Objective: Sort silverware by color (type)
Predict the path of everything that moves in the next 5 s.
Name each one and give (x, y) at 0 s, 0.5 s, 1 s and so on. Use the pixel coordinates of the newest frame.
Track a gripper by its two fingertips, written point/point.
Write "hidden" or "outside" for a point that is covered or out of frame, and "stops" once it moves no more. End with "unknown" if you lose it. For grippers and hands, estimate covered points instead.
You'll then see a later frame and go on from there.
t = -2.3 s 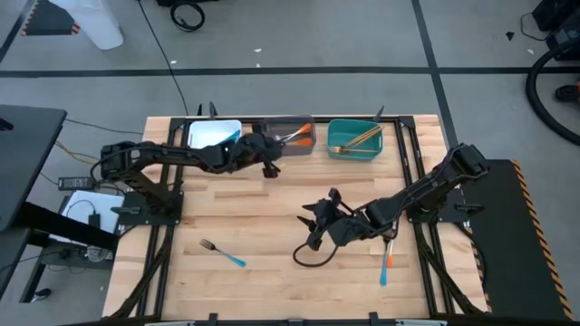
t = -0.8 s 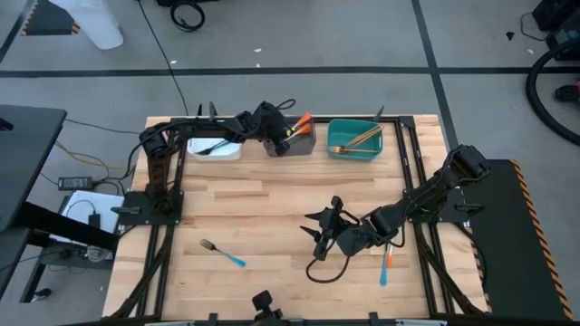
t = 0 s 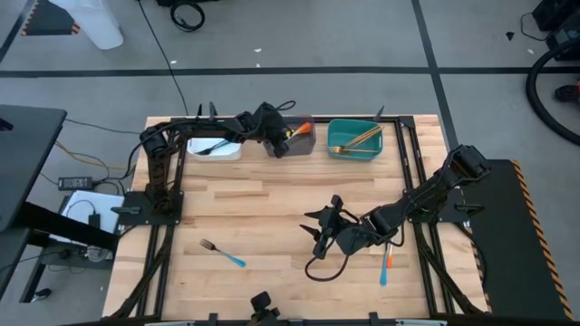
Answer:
robot's left gripper: (285, 135)/(287, 138) (286, 131)/(288, 136) (277, 154)/(277, 160) (263, 192)/(262, 199) (248, 217)/(247, 223) (239, 232)/(238, 239) (236, 237)/(235, 244) (233, 244)/(231, 251) (236, 242)/(234, 249) (239, 246)/(237, 253) (230, 249)/(228, 256)
robot's right gripper: (301, 225)/(305, 215) (302, 224)/(307, 213) (300, 225)/(304, 215) (297, 219)/(300, 209) (294, 213)/(297, 203) (289, 207)/(292, 196) (284, 202)/(287, 191) stops

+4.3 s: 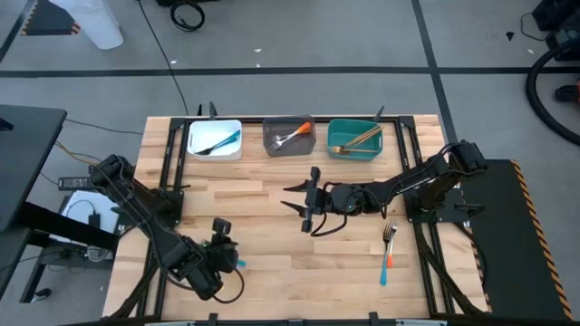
blue-handled fork: (223, 253) (223, 253) (223, 253) (223, 253) (223, 253) (222, 252) (222, 247) (223, 223) (227, 205) (220, 177) (213, 149)
robot's left gripper: (237, 244)/(236, 250) (232, 247)/(231, 253) (227, 252)/(225, 258) (228, 247)/(227, 254) (224, 249)/(222, 256) (221, 251)/(220, 254) (219, 248)/(219, 248) (224, 225)/(223, 226) (229, 206)/(230, 206) (224, 176)/(224, 176) (218, 150)/(219, 151)
robot's right gripper: (281, 202)/(283, 190) (281, 204)/(282, 193) (281, 205)/(283, 193) (281, 205)/(283, 193) (281, 205)/(283, 193) (281, 205)/(283, 193) (281, 205)/(283, 193) (282, 208)/(284, 196) (284, 211)/(286, 200) stops

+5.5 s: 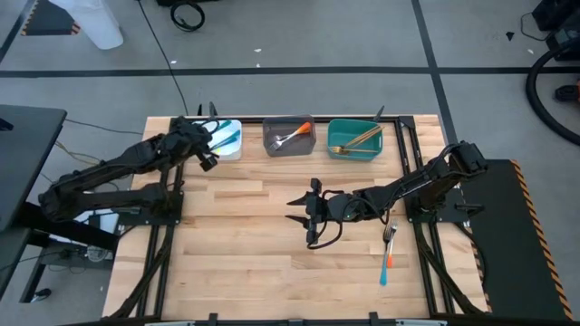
blue-handled fork: (208, 136) (209, 132) (210, 128) (212, 130) (211, 134) (209, 139) (211, 141) (213, 144) (215, 147) (217, 151) (217, 151)
robot's left gripper: (210, 135)/(210, 135) (210, 126)/(210, 126) (211, 124)/(211, 125) (210, 125)/(210, 125) (211, 133)/(212, 133) (209, 138)/(209, 138) (212, 141)/(212, 141) (211, 140)/(214, 143) (210, 138)/(213, 141) (221, 133)/(225, 137) (240, 151)/(243, 156)
robot's right gripper: (286, 216)/(287, 204) (286, 216)/(287, 204) (286, 219)/(287, 208) (289, 225)/(289, 214) (288, 224)/(289, 213) (288, 224)/(289, 213) (288, 224)/(289, 213) (288, 225)/(289, 213) (288, 225)/(289, 213) (291, 223)/(292, 212) (319, 230)/(321, 220)

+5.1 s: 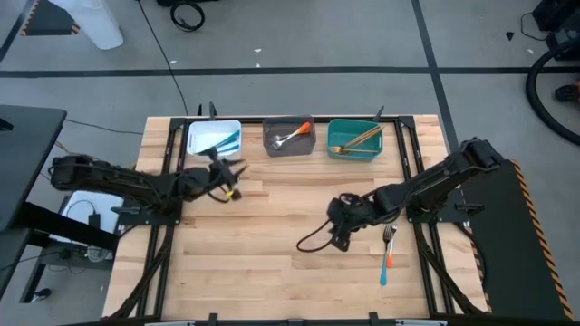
blue-handled fork: (385, 255) (385, 255) (385, 255) (385, 255) (385, 257) (382, 258) (372, 253) (352, 241) (331, 229) (312, 213) (302, 196)
robot's left gripper: (246, 159)/(248, 164) (254, 183)/(255, 189) (254, 188)/(255, 194) (254, 188)/(255, 194) (255, 188)/(255, 194) (255, 188)/(255, 194) (255, 188)/(255, 194) (256, 197)/(256, 203) (257, 210)/(256, 216) (258, 211)/(259, 217) (261, 214)/(261, 221)
robot's right gripper: (327, 231)/(330, 223) (359, 242)/(366, 236) (378, 251)/(385, 246) (384, 253)/(390, 249) (383, 255)/(389, 251) (378, 255)/(383, 252) (375, 251)/(376, 251) (360, 245)/(361, 244) (330, 233)/(330, 232) (308, 211)/(309, 210) (300, 193)/(300, 193)

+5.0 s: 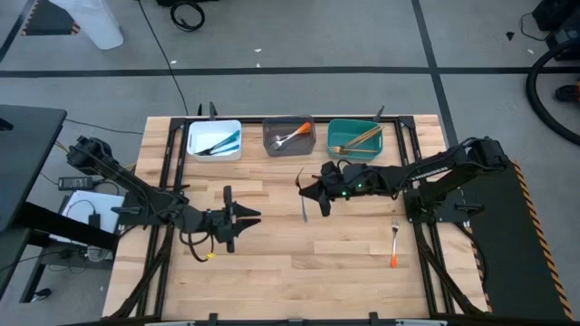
blue-handled fork: (302, 196) (298, 192) (296, 189) (296, 187) (295, 187) (295, 187) (295, 187) (291, 181) (287, 176) (281, 170) (270, 162)
robot's left gripper: (261, 214)/(261, 221) (263, 215)/(263, 218) (280, 207)/(279, 207) (296, 205)/(294, 204) (299, 200)/(297, 199) (299, 203)/(299, 202) (299, 202)/(299, 202) (298, 199)/(298, 199) (298, 198)/(297, 198) (290, 182)/(290, 182) (283, 169)/(282, 170)
robot's right gripper: (300, 193)/(300, 193) (296, 188)/(296, 188) (295, 184)/(295, 184) (295, 181)/(295, 181) (295, 181)/(295, 181) (295, 180)/(295, 180) (295, 182)/(295, 182) (295, 186)/(295, 185) (297, 192)/(297, 190) (298, 190)/(298, 186) (298, 191)/(300, 185)

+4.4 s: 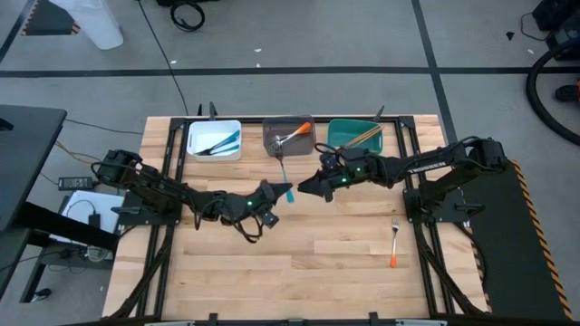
blue-handled fork: (284, 172) (273, 164) (262, 155) (251, 147) (242, 138) (226, 134) (217, 133) (216, 135) stops
robot's left gripper: (292, 185)/(292, 185) (283, 171)/(283, 172) (277, 160)/(277, 160) (264, 153)/(264, 154) (259, 141)/(259, 141) (236, 133)/(236, 134) (226, 132)/(226, 133) (220, 133)/(220, 134) (228, 125)/(229, 126) (225, 125)/(226, 126) (217, 127)/(218, 128)
robot's right gripper: (298, 190)/(298, 186) (297, 190)/(299, 185) (301, 195)/(304, 189) (304, 196)/(308, 189) stops

